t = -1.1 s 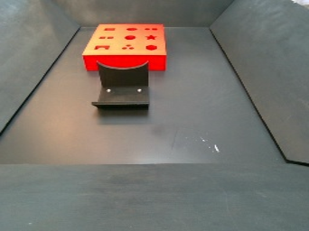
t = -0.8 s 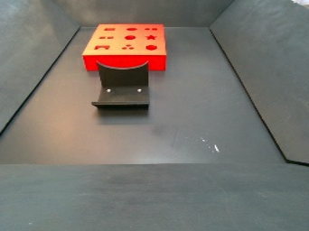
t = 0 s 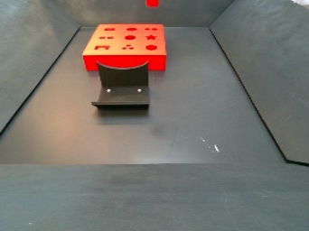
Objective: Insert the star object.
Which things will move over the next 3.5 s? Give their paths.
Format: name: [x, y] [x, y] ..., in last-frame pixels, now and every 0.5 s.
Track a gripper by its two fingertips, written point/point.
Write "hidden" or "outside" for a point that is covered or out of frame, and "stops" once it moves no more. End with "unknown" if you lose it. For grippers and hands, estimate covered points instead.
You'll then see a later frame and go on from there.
red star peg: [153, 1] [142, 6] [143, 14] [146, 17] [149, 20] [151, 22] [150, 25] [149, 32]
robot gripper: outside outside [138, 11]/[149, 11] [140, 14]/[152, 14] [143, 18]/[154, 17] [145, 20]/[156, 19] [144, 25]/[155, 24] [144, 32]/[154, 31]

